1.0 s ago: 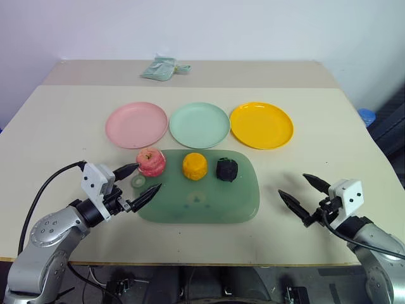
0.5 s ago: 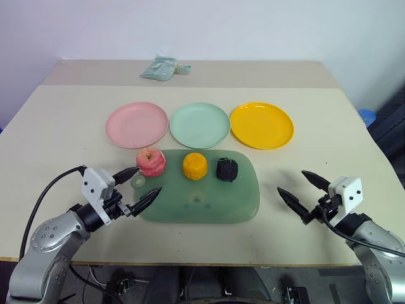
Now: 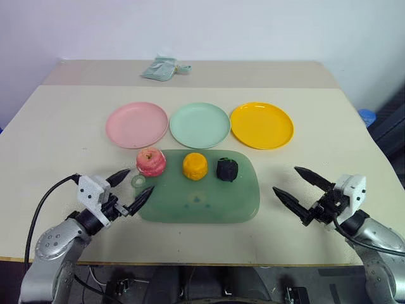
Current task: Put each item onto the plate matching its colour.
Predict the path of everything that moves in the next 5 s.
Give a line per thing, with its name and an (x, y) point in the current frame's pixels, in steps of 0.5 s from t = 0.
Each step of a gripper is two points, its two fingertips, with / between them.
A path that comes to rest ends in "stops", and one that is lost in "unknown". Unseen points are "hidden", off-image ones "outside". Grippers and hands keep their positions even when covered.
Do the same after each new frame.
pink apple: (151, 162) (151, 162) (151, 162) (150, 162) (145, 153) (141, 132) (141, 124) (139, 125) (135, 125) stops
yellow-orange fruit: (195, 166) (195, 166) (195, 166) (195, 166) (195, 166) (196, 166) (197, 166) (195, 166) (191, 167) (190, 167) (187, 163)
left gripper: (131, 168)/(154, 186) (117, 163)/(143, 169) (131, 148)/(158, 156) (136, 147)/(163, 155) (131, 146)/(156, 150) (127, 125)/(152, 127) (120, 113)/(150, 116) (138, 122)/(162, 134) (162, 154)/(178, 176) (143, 181)/(154, 210) (143, 185)/(155, 215)
right gripper: (272, 186)/(294, 167) (247, 185)/(260, 155) (245, 184)/(258, 151) (244, 182)/(257, 150) (244, 178)/(259, 147) (244, 173)/(260, 142) (243, 170)/(260, 141) (240, 171)/(257, 143) (224, 174)/(238, 147) (194, 175)/(204, 148) (186, 175)/(194, 149)

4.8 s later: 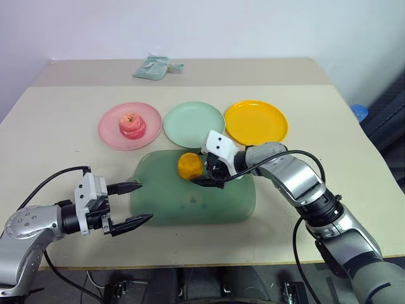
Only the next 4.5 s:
yellow-orange fruit: (190, 167) (183, 157) (213, 138) (263, 117) (262, 118) (265, 119) (265, 119) (264, 119) stops
dark green pepper: (222, 169) (221, 169) (221, 169) (221, 169) (221, 168) (224, 168) (222, 169) (210, 147) (196, 113) (198, 123)
left gripper: (143, 185)/(154, 215) (143, 186)/(156, 215) (144, 175)/(160, 202) (147, 156)/(167, 180) (150, 155)/(170, 179) (153, 159)/(171, 184) (154, 164)/(171, 189) (153, 166)/(171, 191) (149, 163)/(169, 185) (136, 155)/(161, 173)
right gripper: (190, 180)/(197, 152) (180, 167)/(189, 144) (207, 142)/(219, 127) (253, 119)/(269, 107) (247, 128)/(266, 113) (235, 154)/(251, 136) (217, 174)/(229, 156) (202, 152)/(211, 138) (188, 115)/(201, 102) (194, 118)/(210, 100)

